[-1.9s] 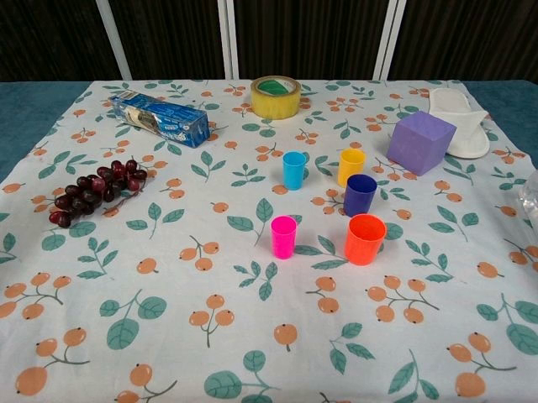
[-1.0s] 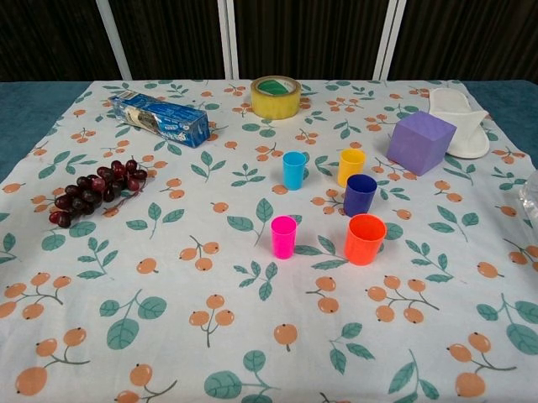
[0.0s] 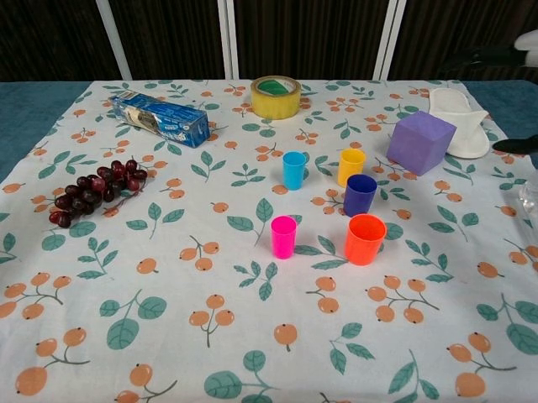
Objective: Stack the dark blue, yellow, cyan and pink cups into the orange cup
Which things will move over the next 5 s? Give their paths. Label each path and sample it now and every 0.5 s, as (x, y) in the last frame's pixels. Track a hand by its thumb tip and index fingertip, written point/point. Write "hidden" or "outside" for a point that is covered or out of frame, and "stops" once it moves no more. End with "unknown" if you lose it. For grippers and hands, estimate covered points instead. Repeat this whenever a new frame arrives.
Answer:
dark blue cup: (360, 196) (360, 196) (360, 196) (360, 196) (360, 196) (360, 196) (360, 182) (366, 193) (372, 210) (374, 226) (367, 236)
five-fingered robot hand: (494, 146)/(442, 67) (407, 173)/(365, 123) (385, 195)/(353, 161) (376, 194)/(352, 168) (371, 197)/(351, 175) (367, 197)/(351, 177) (371, 182)/(352, 161) (380, 195)/(357, 170) (388, 212)/(362, 186) (393, 226)/(356, 191) (392, 184)/(348, 120)

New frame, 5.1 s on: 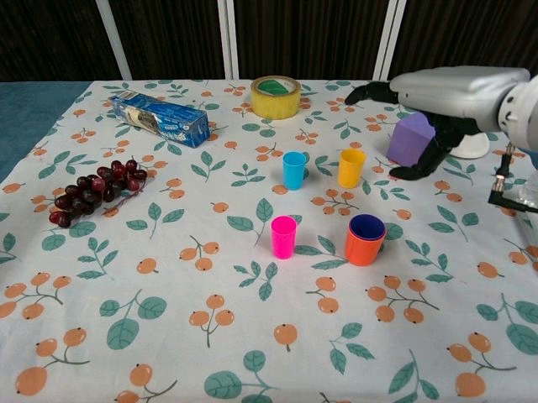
yellow cup: (351, 168) (351, 168) (351, 168) (351, 168) (351, 168) (351, 168) (351, 163) (360, 161) (373, 181) (372, 207) (372, 217)
five-fingered robot hand: (391, 173)/(346, 102) (372, 145)/(347, 102) (368, 161)/(348, 127) (369, 167)/(353, 139) (359, 167)/(347, 145) (354, 168)/(344, 148) (354, 163)/(345, 144) (366, 162)/(352, 140) (383, 184)/(362, 158) (382, 213)/(361, 186) (383, 222)/(356, 191)

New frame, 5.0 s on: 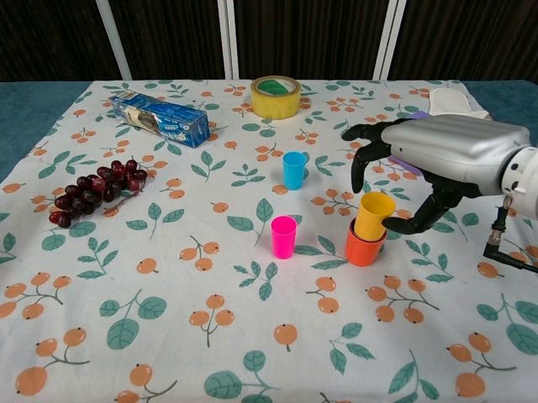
yellow cup: (372, 217) (366, 237) stops
cyan cup: (293, 170) (293, 170) (293, 170) (293, 170) (293, 170) (294, 170) (292, 166) (302, 162) (374, 172) (380, 200) (379, 215)
five-fingered robot hand: (383, 222)/(356, 191) (356, 186)/(317, 132) (304, 165)/(281, 128) (297, 171)/(282, 145) (297, 173)/(286, 153) (300, 172)/(292, 154) (298, 169)/(290, 149) (310, 163)/(298, 142) (388, 174)/(368, 149) (395, 203)/(374, 177) (394, 219)/(373, 193)

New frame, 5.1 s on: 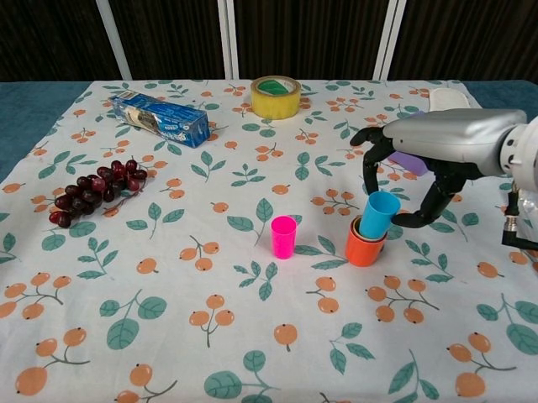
cyan cup: (378, 216) (367, 236) stops
pink cup: (283, 237) (283, 237) (283, 237) (283, 237) (283, 237) (283, 237) (283, 237) (284, 238) (289, 230) (316, 208) (360, 196)
five-fingered robot hand: (393, 220)/(372, 194) (393, 232)/(340, 166) (352, 220)/(314, 180) (310, 229)/(281, 194) (299, 233)/(278, 204) (296, 240)/(281, 213) (296, 241)/(282, 216) (296, 241)/(284, 218) (300, 233)/(289, 211) (330, 210)/(317, 188) (376, 196)/(361, 174)

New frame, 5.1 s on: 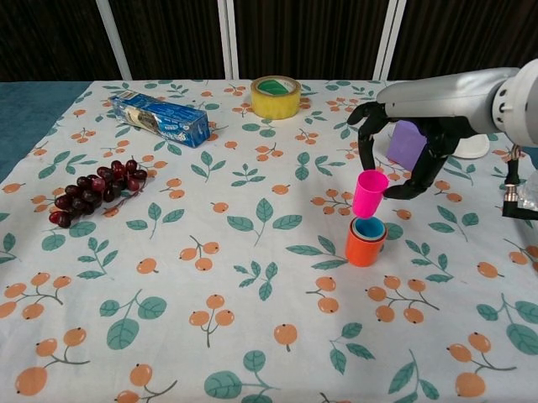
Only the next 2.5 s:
pink cup: (369, 194) (372, 205) (372, 213) (368, 228) (367, 235) (367, 235)
five-fingered robot hand: (385, 193)/(370, 171) (389, 204)/(373, 183) (388, 212)/(373, 191) (399, 210)/(362, 159) outside outside

